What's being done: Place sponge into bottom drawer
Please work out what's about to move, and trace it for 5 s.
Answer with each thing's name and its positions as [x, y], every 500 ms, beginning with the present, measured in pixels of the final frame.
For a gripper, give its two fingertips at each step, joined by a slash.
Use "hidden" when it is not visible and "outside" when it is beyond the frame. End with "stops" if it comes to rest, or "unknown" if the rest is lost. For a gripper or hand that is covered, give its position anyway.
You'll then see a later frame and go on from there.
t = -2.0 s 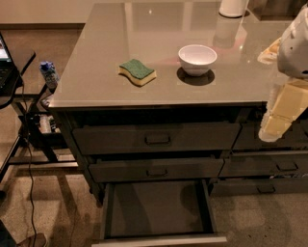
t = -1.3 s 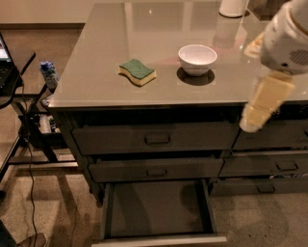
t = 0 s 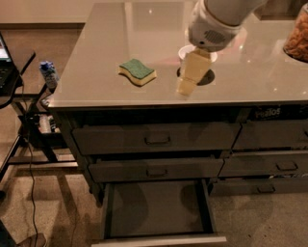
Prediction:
robot gripper with yellow fingers: [182, 96]/[187, 34] [171, 92]/[177, 36] [159, 88]/[167, 38] [150, 85]/[160, 39] [142, 82]/[153, 40] [135, 79]/[148, 42] [132, 79]/[146, 44] [131, 81]/[146, 47] [130, 82]/[145, 51] [130, 85]/[145, 54] [131, 83]/[143, 59]

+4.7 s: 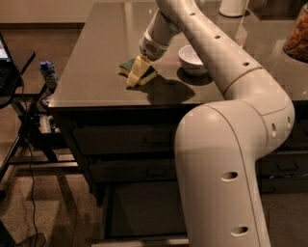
green and yellow sponge: [138, 72] [136, 71] [135, 69] [136, 69] [138, 70] [144, 74] [148, 84] [155, 95] [165, 115] [173, 129] [171, 141]
robot gripper with yellow fingers: [130, 85]/[145, 55] [132, 82]/[142, 60] [133, 79]/[140, 66] [134, 79]/[141, 66] [135, 80]/[142, 67] [142, 85]/[149, 71] [147, 97]/[154, 82] [154, 109]/[160, 92] [164, 131]/[171, 112] [173, 146]/[179, 126] [170, 158]/[177, 139]

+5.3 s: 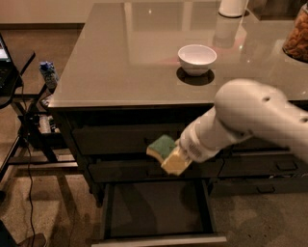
green and yellow sponge: [168, 152] [162, 175] [159, 186] [154, 194] [152, 198] [152, 204] [153, 219] [153, 225] [152, 225] [151, 224] [151, 222]
robot gripper with yellow fingers: [167, 170]/[174, 151] [161, 192]/[167, 174] [158, 202]/[165, 185] [153, 208]/[159, 192] [150, 211]/[156, 196] [149, 216]/[155, 202] [150, 230]/[155, 216] [149, 235]/[154, 222] [147, 233]/[153, 221] [145, 232]/[151, 221] [145, 229]/[150, 219]

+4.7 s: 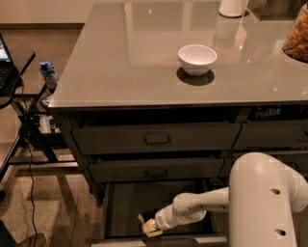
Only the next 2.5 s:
robot gripper with yellow fingers: [145, 231]/[150, 220] [144, 228]/[150, 218] [144, 225]/[150, 216] [143, 223]/[149, 215] stops

